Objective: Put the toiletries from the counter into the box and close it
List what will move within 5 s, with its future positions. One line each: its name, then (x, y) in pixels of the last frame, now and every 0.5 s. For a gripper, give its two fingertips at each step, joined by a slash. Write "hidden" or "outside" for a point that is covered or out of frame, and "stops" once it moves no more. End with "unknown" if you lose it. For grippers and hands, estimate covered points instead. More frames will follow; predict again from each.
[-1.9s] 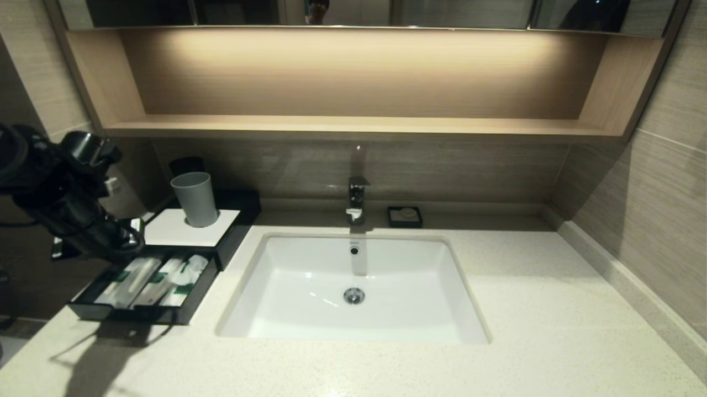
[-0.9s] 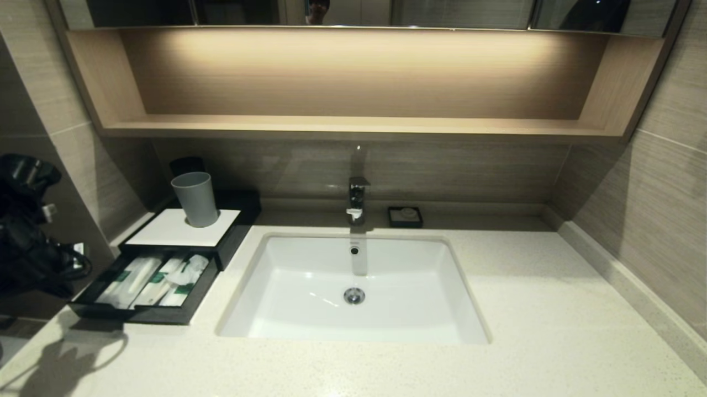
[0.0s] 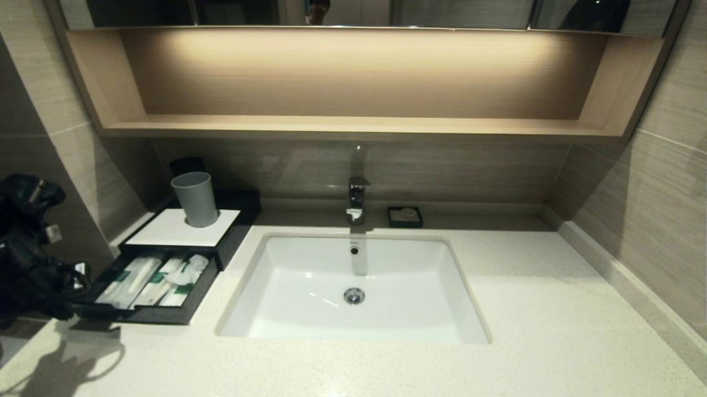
black toiletry box drawer: (149, 286) (149, 286) (149, 286) (149, 286) (150, 284) (156, 277) (163, 269) (168, 262) (173, 256) stops
robot's left gripper: (65, 318)/(68, 317) (68, 323)/(70, 322) (75, 325)/(77, 324) (85, 320)/(87, 320) (98, 312)/(99, 312) (111, 301)/(113, 300) (125, 293)/(127, 292) (134, 279)/(136, 279) (140, 273)/(141, 272) (147, 271)/(149, 271) (157, 269)/(159, 269)

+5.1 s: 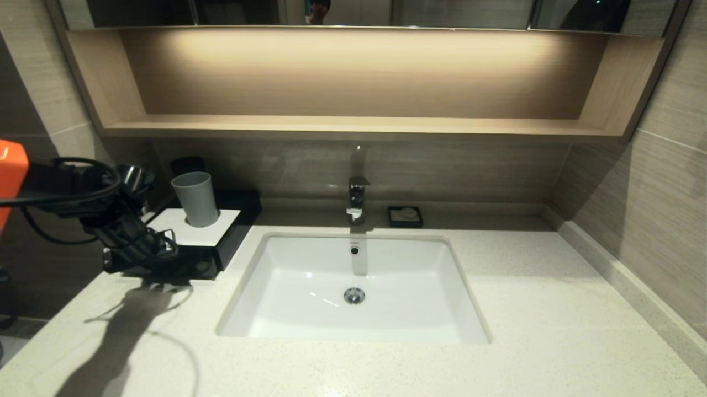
robot's left gripper: (159, 269)/(160, 268) (162, 266)/(163, 266) (164, 267)/(165, 266) (167, 266)/(168, 265) (170, 261)/(171, 261) (173, 259)/(174, 259) (158, 251)/(159, 251) (146, 221)/(147, 221) (163, 200)/(164, 200) (150, 211)/(177, 206) (154, 213)/(193, 206)

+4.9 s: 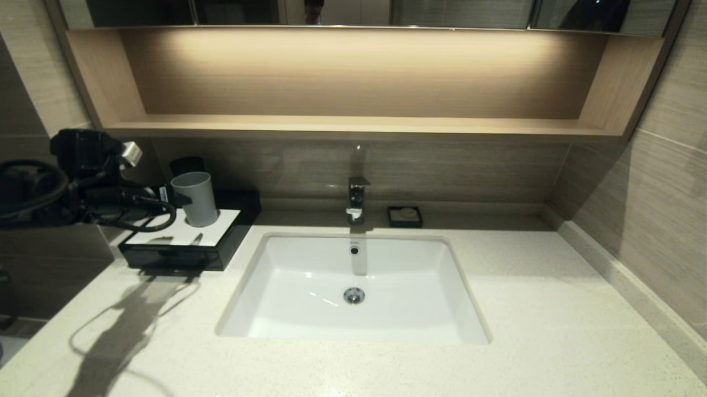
robot's left gripper: (151, 210)/(189, 203) (161, 215)/(202, 207) (165, 213)/(208, 206) (171, 213)/(213, 207) (175, 215)/(217, 210) (177, 212)/(219, 208) (179, 210)/(220, 206) (180, 210)/(221, 207) (181, 209)/(221, 206) (184, 209)/(222, 206) (190, 208)/(215, 206)

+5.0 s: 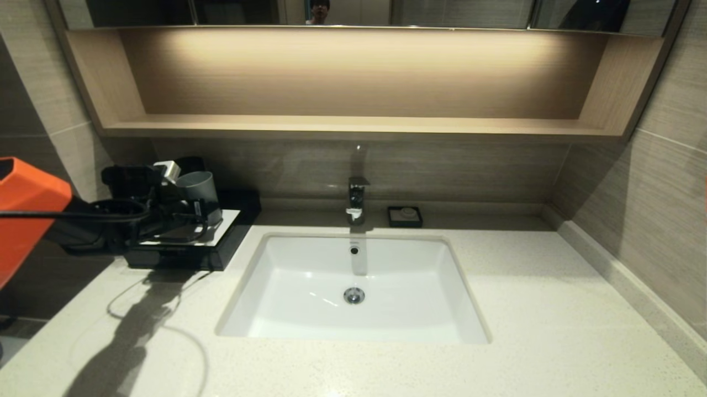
grey cup: (199, 198) (198, 193) (198, 188) (199, 184) (204, 186) (207, 185) stops
robot's left gripper: (190, 208)/(215, 206) (190, 204)/(215, 203) (188, 196)/(213, 194) (190, 193)/(214, 191) (195, 196)/(219, 194) (198, 192)/(222, 190) stops

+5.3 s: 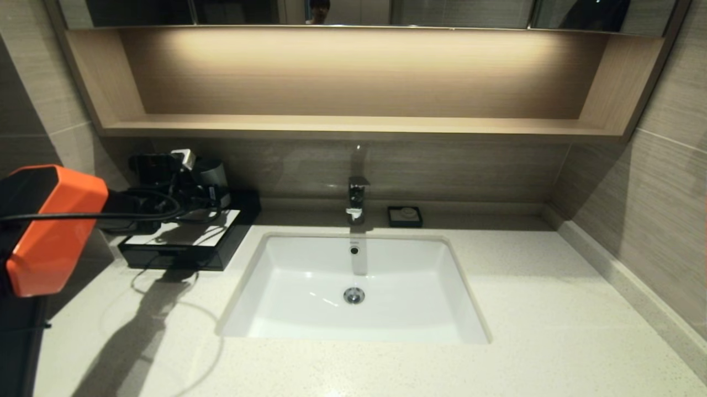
robot's left gripper: (203, 191)/(226, 190) (203, 194)/(226, 192) (203, 193)/(226, 192) (204, 192)/(227, 191) (200, 193)/(230, 191) (197, 190)/(232, 188) (189, 196)/(227, 194) (203, 195)/(211, 195) (208, 196)/(209, 196) (209, 200)/(210, 200) (209, 203)/(210, 202)

